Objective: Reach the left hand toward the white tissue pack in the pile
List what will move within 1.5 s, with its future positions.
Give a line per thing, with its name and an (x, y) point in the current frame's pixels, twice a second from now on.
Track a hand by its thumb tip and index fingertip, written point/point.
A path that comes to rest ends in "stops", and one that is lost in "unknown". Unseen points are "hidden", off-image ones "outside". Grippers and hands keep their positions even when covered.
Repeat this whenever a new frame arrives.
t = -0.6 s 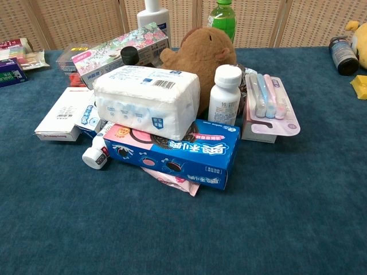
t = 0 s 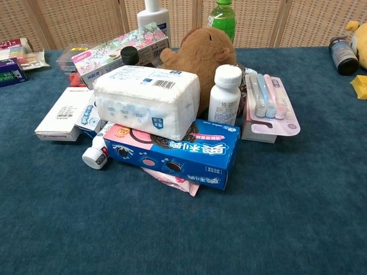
silver five-fingered robot hand: outside (26, 87)/(80, 11) (123, 102)/(176, 38) (157, 123)/(205, 64)

